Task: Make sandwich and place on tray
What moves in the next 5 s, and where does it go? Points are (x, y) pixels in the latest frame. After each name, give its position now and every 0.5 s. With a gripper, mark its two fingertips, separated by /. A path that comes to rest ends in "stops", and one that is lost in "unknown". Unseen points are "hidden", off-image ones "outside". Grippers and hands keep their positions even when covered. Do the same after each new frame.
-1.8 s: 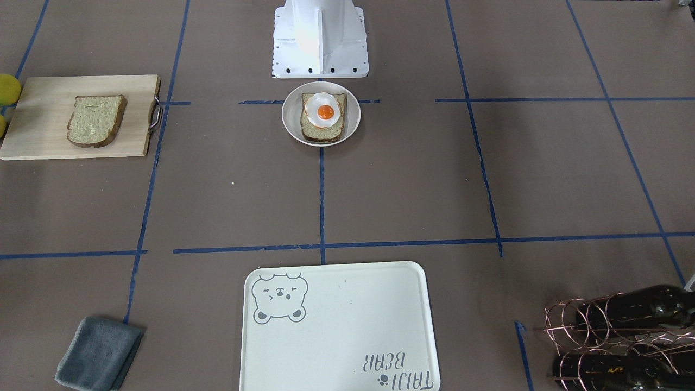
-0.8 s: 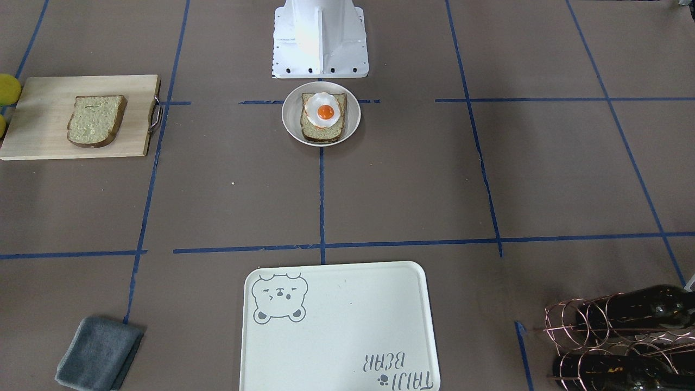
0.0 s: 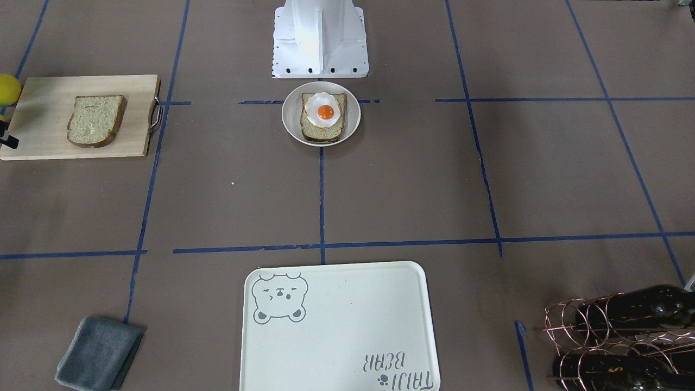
plain bread slice: (96, 121) (96, 121) (96, 121) (96, 121) (96, 121) (96, 121) (96, 121) (95, 120) (107, 118) (143, 114) (180, 109)
robot's right gripper: (17, 145)/outside (56, 127)/(27, 130) (65, 122)/(39, 123) (78, 115)/(54, 116) (82, 114)/(60, 116) (85, 114)/(65, 116) (83, 116)/(69, 117) (78, 117)/(75, 117) (80, 114)/(77, 114) (92, 109)/(90, 109) (158, 108)/(156, 109)

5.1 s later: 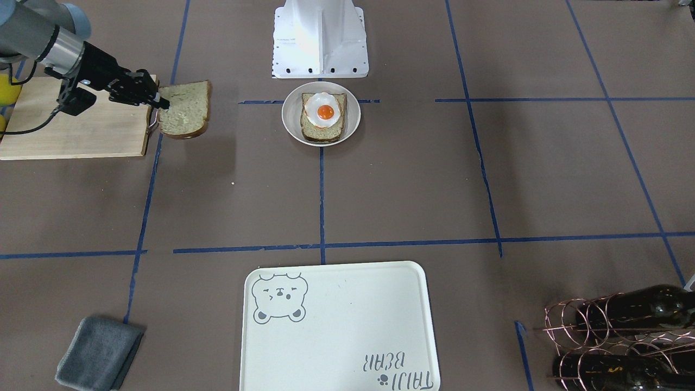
plain bread slice: (185, 109) (255, 106) (320, 104) stops
robot's left gripper: outside outside outside outside outside outside outside outside outside/(668, 135) (617, 160)/(586, 142) (510, 139)/(483, 124)
robot's right gripper: (169, 108)/(167, 108) (266, 105)/(264, 106) (304, 98)/(302, 99) (309, 95)/(307, 95) (307, 98)/(305, 98) (307, 101)/(304, 101) (306, 102)/(304, 102) (311, 101)/(299, 102) (308, 101)/(280, 104) (256, 121)/(228, 120) (214, 135)/(186, 133)

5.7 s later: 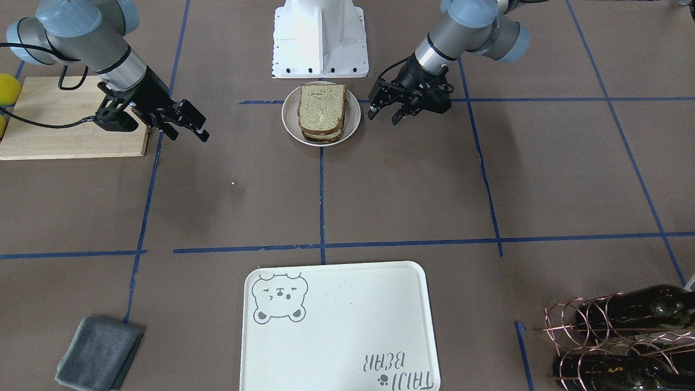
plain bread slice: (323, 109) (323, 109) (323, 109) (323, 109) (323, 109) (318, 108) (311, 108) (303, 107) (296, 144) (291, 206) (306, 277)
round white plate: (320, 114) (320, 114) (320, 114) (320, 114) (320, 114) (317, 114) (312, 113) (304, 112) (296, 149) (289, 212) (306, 283)
bread slice with fried egg: (323, 117) (323, 117) (323, 117) (323, 117) (323, 117) (319, 117) (313, 115) (305, 114) (298, 151) (293, 212) (308, 280)
robot's left gripper: (385, 121)/(363, 117) (367, 119)/(355, 117) (365, 116)/(354, 114) (364, 115)/(353, 113) (362, 114)/(353, 113) (360, 112)/(353, 111) (349, 108)/(348, 108) (335, 100)/(334, 100) (328, 116)/(327, 116) (325, 176)/(324, 176) (332, 252)/(331, 253)
robot's right gripper: (207, 140)/(178, 139) (208, 142)/(179, 140) (208, 142)/(179, 140) (208, 141)/(180, 140) (208, 141)/(180, 140) (208, 141)/(180, 140) (208, 141)/(180, 140) (204, 140)/(176, 138) (187, 135)/(159, 133) stops

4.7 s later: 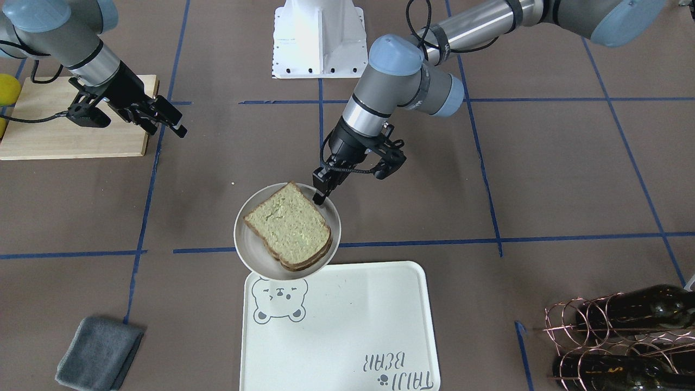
plain bread slice: (289, 225) (314, 300) (319, 309) (322, 311) stops
round white plate: (287, 231) (314, 306) (319, 314) stops
bread slice with fried egg: (291, 230) (316, 302) (320, 310) stops
robot's left gripper: (321, 200)/(320, 201) (341, 267)/(340, 268) (351, 282)/(350, 283) (349, 278)/(348, 279) (351, 276)/(347, 280) (357, 271)/(353, 275) (391, 245)/(387, 248) (476, 209)/(466, 210) (600, 196)/(583, 192) outside outside
robot's right gripper: (184, 135)/(157, 133) (187, 136)/(159, 134) (188, 137)/(160, 135) (189, 137)/(161, 135) (189, 138)/(161, 136) (189, 138)/(161, 136) (185, 138)/(157, 136) (116, 144)/(88, 142) (16, 163)/outside outside outside

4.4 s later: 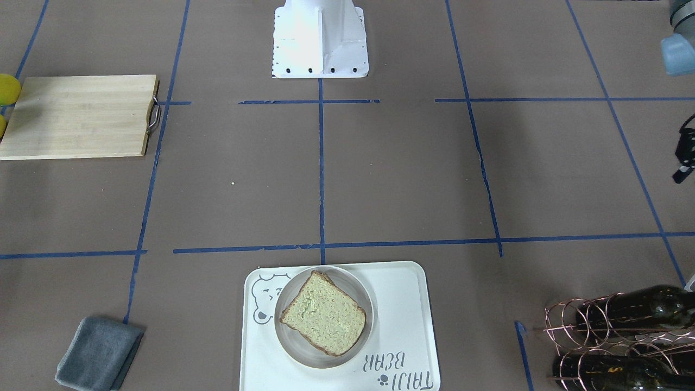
robot's left gripper: (693, 185)/(673, 180) outside outside outside outside outside outside stops

